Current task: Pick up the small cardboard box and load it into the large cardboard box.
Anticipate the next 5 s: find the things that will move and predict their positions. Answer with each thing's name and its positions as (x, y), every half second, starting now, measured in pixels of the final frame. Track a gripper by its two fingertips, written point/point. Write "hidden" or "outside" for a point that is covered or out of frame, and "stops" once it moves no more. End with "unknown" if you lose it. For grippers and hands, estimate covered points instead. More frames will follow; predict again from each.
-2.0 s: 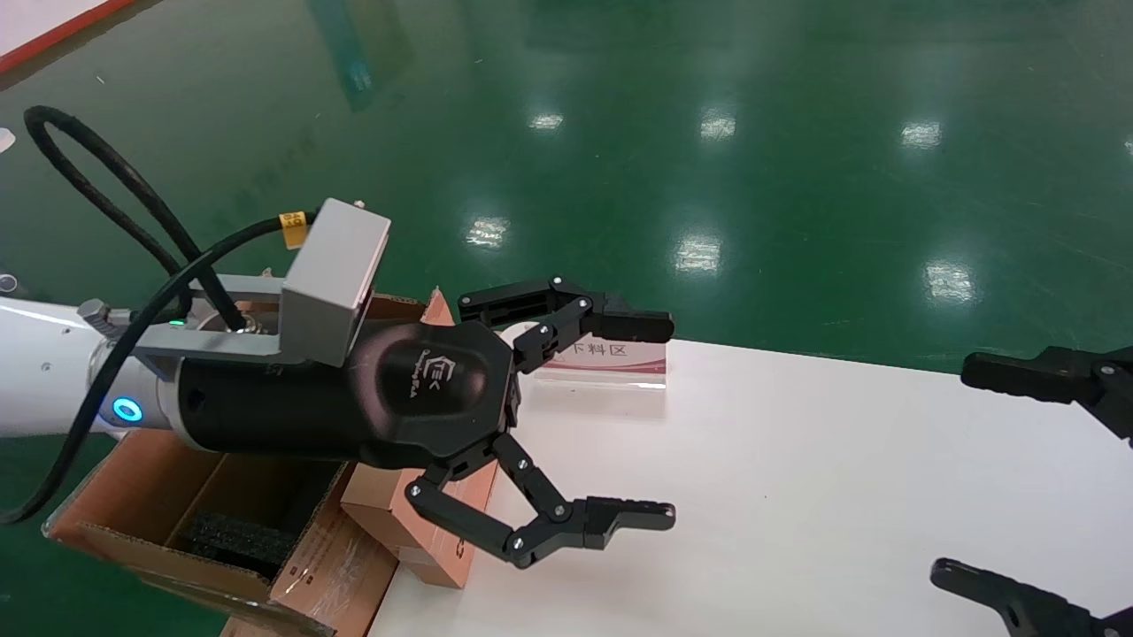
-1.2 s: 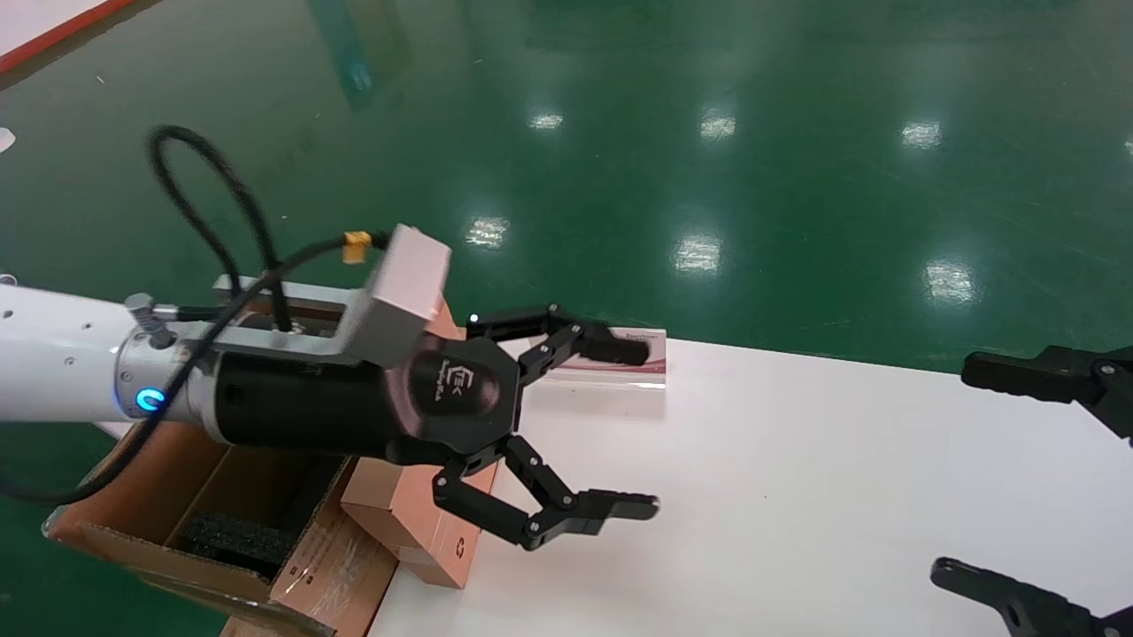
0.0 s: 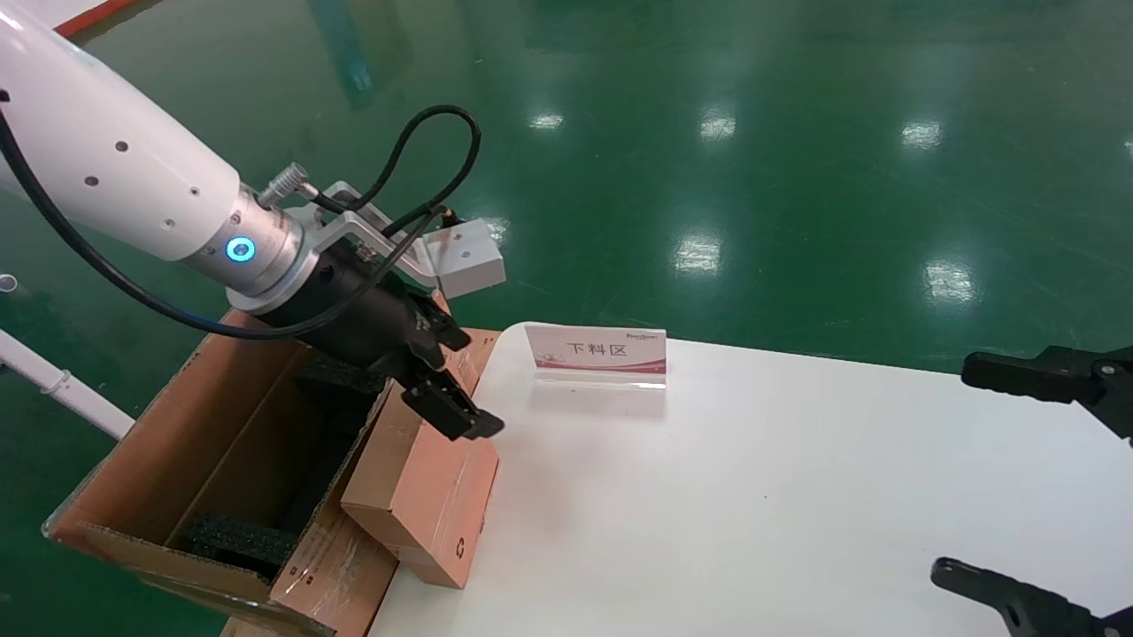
small cardboard box: (421, 469) (421, 469) (421, 469) (421, 469) (421, 469) (421, 469) (421, 469) (423, 466) (461, 397) (397, 186) (242, 235)
robot's left gripper: (509, 432)/(493, 358) (458, 439)/(435, 369) (423, 476)/(398, 408) (424, 491)/(397, 425) (428, 494)/(400, 430) (428, 493)/(401, 431) (427, 488)/(405, 437) (427, 477)/(415, 449) (456, 408)/(445, 387) (378, 211)/(363, 192) (236, 234)/(221, 215)
robot's right gripper: (1083, 602)/(1099, 406) (1083, 602)/(1099, 406) (1083, 602)/(1099, 406) (1083, 602)/(1099, 406) (1083, 601)/(1099, 406) (1083, 601)/(1099, 406) (1071, 584)/(1086, 413) (1046, 539)/(1058, 436) (1037, 497)/(1041, 466) stops

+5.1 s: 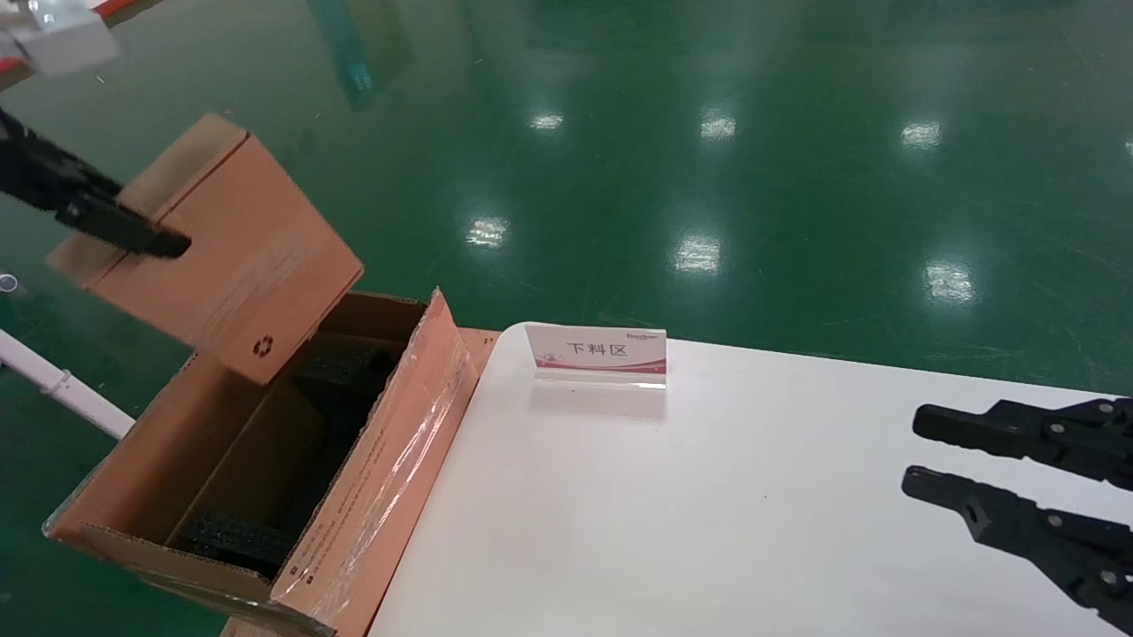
small cardboard box: (211, 250) (204, 321) (198, 382) (196, 397) (192, 400) (186, 395) (181, 390) (183, 391) (188, 398) (192, 403) (193, 412)
robot's left gripper: (219, 255)/(204, 235) (192, 343)/(177, 327) (203, 373)/(187, 360) (203, 392)/(186, 380) (196, 392)/(179, 380) (188, 390)/(170, 378) (192, 385)/(173, 374) (198, 387)/(181, 377) (195, 391)/(181, 382) (196, 399)/(181, 391) (194, 419)/(180, 410)
robot's right gripper: (1037, 497)/(1041, 466) (1046, 538)/(1057, 436) (1071, 583)/(1086, 413) (1083, 600)/(1099, 406) stops

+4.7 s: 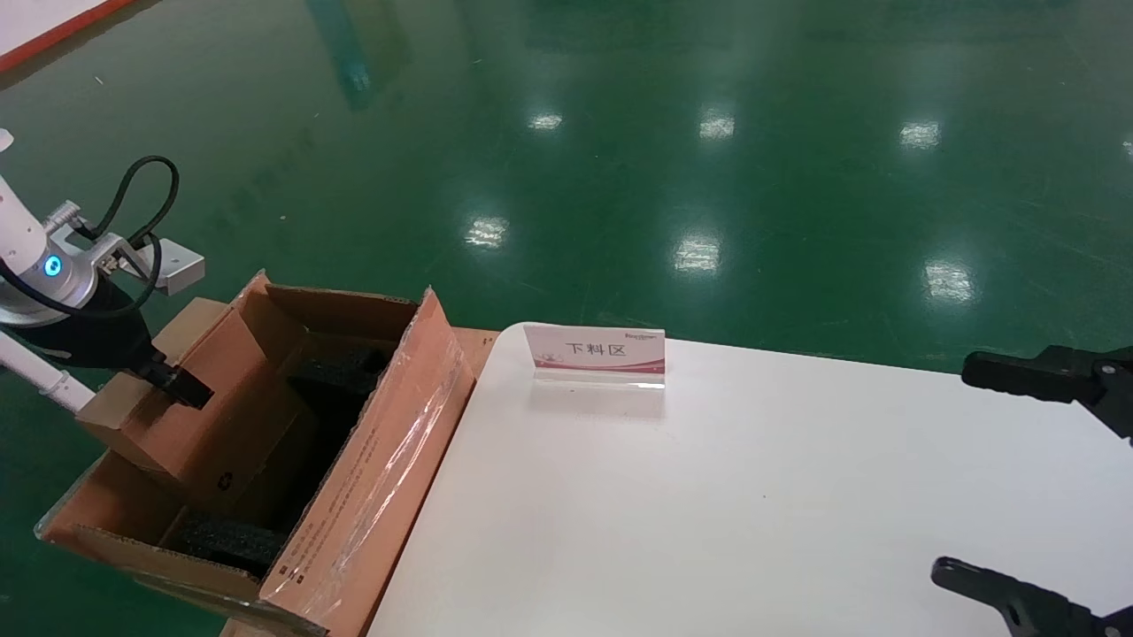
small cardboard box: (193, 405) (193, 416) (198, 418) (230, 438) (262, 458) (294, 478) stops
robot's left gripper: (195, 408)/(181, 399) (192, 421)/(178, 412) (193, 425)/(170, 410) (211, 422)/(170, 393) (298, 382)/(257, 337) (389, 360)/(356, 304) (425, 370)/(398, 309) (535, 417)/(520, 342) (637, 476)/(632, 377) (696, 524)/(699, 388) (678, 539)/(687, 369)

